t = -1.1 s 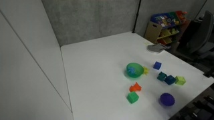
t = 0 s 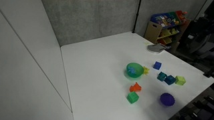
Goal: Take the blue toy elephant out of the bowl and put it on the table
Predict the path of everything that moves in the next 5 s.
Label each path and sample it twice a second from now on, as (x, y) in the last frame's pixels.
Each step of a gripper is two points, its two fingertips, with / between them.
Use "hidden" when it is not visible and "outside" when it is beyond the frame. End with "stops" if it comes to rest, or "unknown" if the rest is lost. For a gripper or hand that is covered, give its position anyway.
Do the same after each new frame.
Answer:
blue toy elephant: (132, 70) (132, 70) (132, 70) (132, 70) (132, 70) (132, 70) (132, 70) (132, 70) (132, 69) (132, 68) (138, 75)
gripper: (198, 43)/(188, 44) (176, 44)/(165, 46) (158, 50)/(148, 51) (148, 57)/(139, 59) (144, 62)/(135, 64) (141, 65)/(132, 67) (139, 68)/(130, 70) (138, 70)/(129, 71) (136, 73)/(129, 73) (133, 71)/(131, 71) (133, 65)/(133, 65)

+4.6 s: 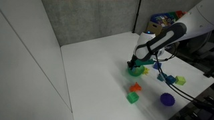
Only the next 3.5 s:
blue toy elephant: (132, 68) (139, 76) (146, 85) (154, 89) (159, 89) stops
gripper: (132, 70)/(131, 70) (134, 65)/(134, 65) (144, 71)/(142, 72) (154, 72)/(146, 76) (157, 61)/(148, 66) (168, 47)/(158, 51) (184, 38)/(175, 42) (211, 30)/(200, 33)

